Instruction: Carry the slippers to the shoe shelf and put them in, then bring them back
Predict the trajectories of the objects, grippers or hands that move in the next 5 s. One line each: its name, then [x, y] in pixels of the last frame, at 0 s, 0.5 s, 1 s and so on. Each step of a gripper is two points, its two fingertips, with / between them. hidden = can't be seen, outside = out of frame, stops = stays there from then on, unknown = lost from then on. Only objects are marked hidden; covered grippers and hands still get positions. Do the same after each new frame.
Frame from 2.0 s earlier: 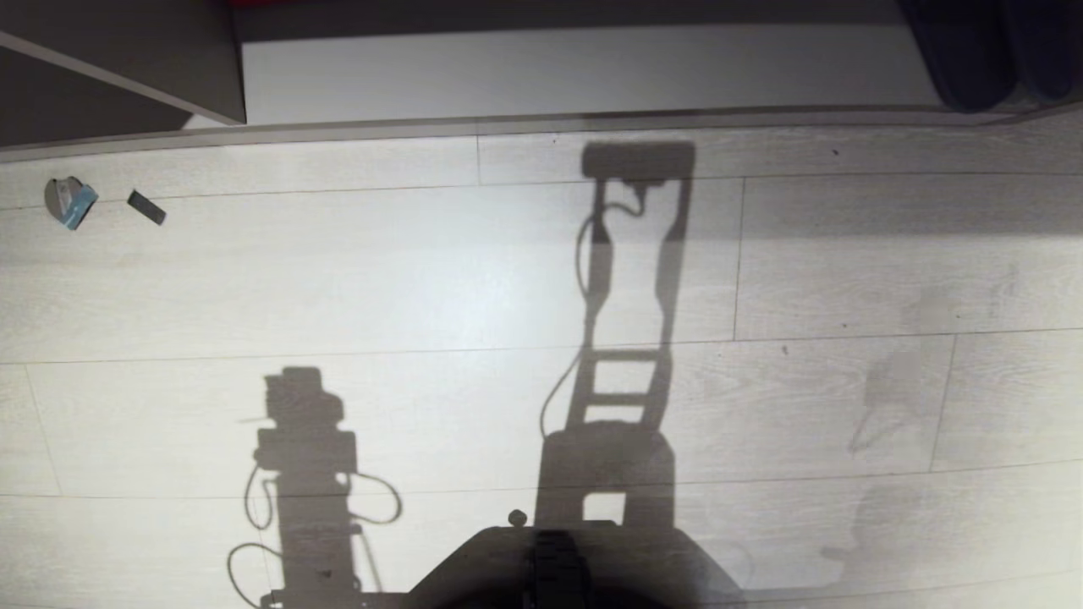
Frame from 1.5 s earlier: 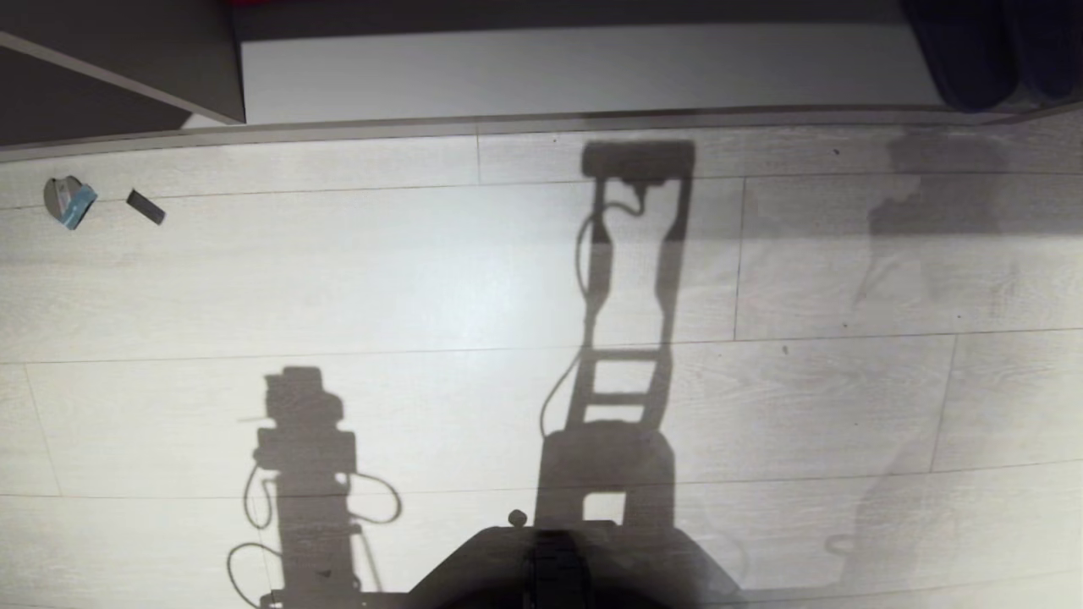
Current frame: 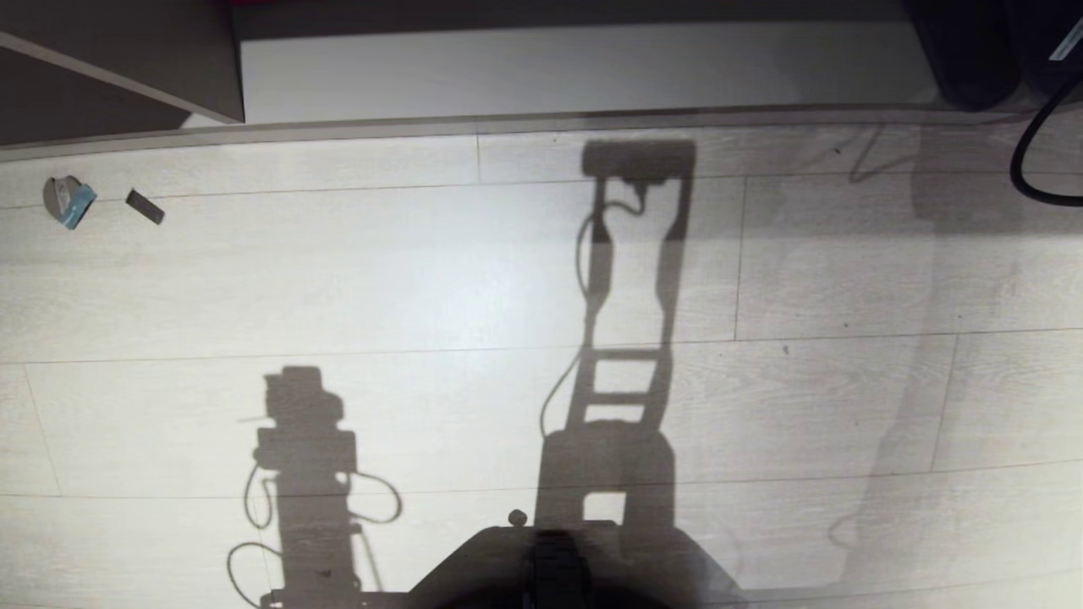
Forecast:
dark grey-blue slipper: [953, 27] [950, 27] [943, 29] [928, 27] [916, 24] [886, 27] [873, 76] [958, 157] [1037, 355] [1021, 525] [969, 580]
dark grey-blue slipper: [1039, 24] [1039, 24] hidden hidden [1002, 20] [990, 27] [1002, 78] [1068, 118] hidden hidden [1067, 534]
robot's right gripper: outside outside outside outside outside outside [968, 35]/[971, 35] [1063, 130]/[1066, 131] outside outside outside

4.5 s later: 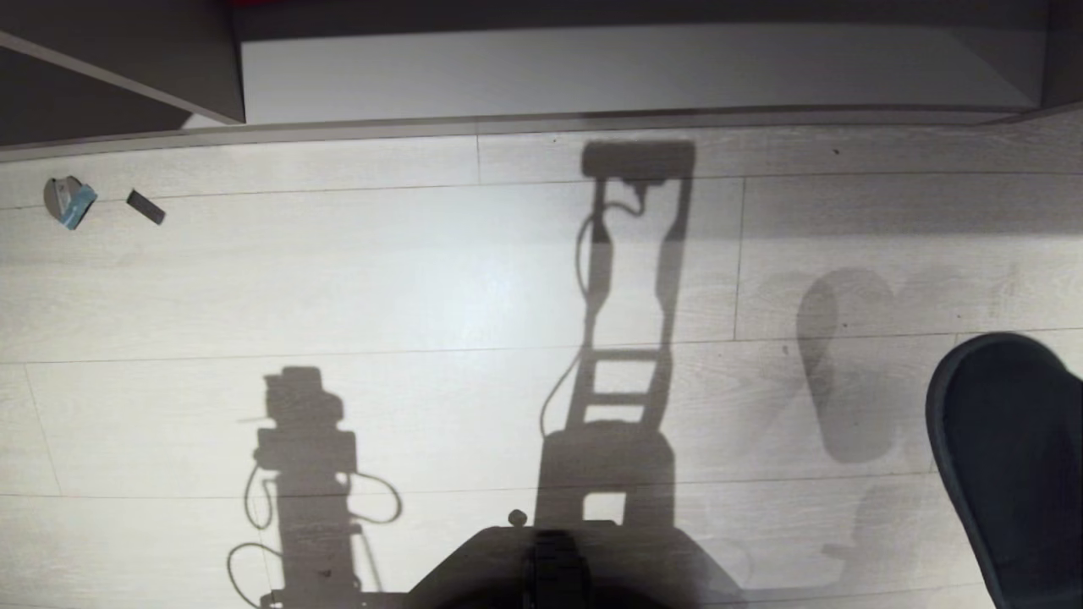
dark grey-blue slipper: [1025, 521] [969, 579] [978, 587] stops

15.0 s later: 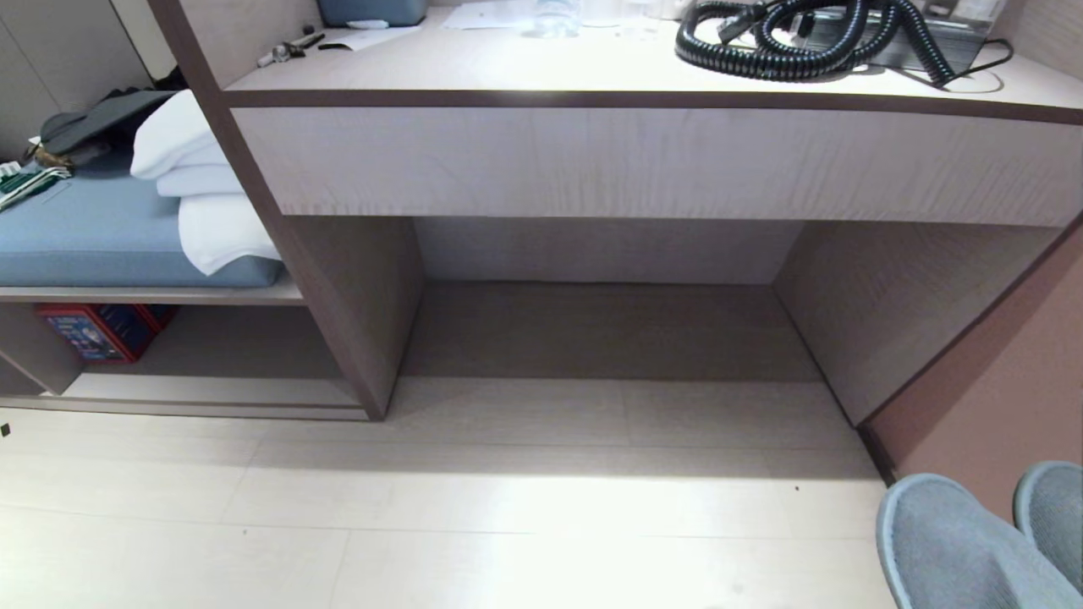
dark grey-blue slipper: [981, 589] [981, 589] [981, 589] [981, 589] [980, 589] [980, 589] [980, 589] [980, 589] [979, 589] [977, 559] [974, 496]
dark grey-blue slipper: [1063, 543] [1063, 543] [1063, 543] [1062, 543] [1061, 543] [1061, 543] [1061, 543] [1061, 543] [1060, 543] [1058, 510] [1057, 438]

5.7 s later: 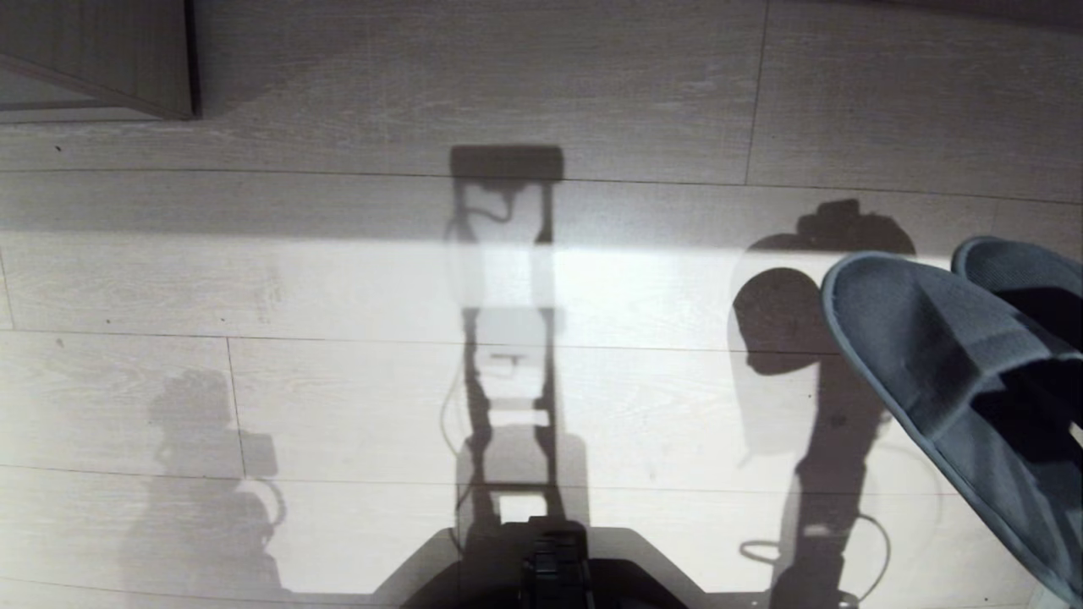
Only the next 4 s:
dark grey-blue slipper: [970, 411] [876, 278] [839, 219] [809, 173] stops
dark grey-blue slipper: [1054, 343] [984, 248] [945, 211] [913, 181] [906, 183] stops
robot's right gripper: [1053, 357]/[1056, 356] [922, 124]/[925, 124] [889, 130]/[892, 130] [850, 177]/[882, 175] [827, 192]/[893, 189] [843, 202]/[930, 196] [934, 241]/[1023, 230] outside outside

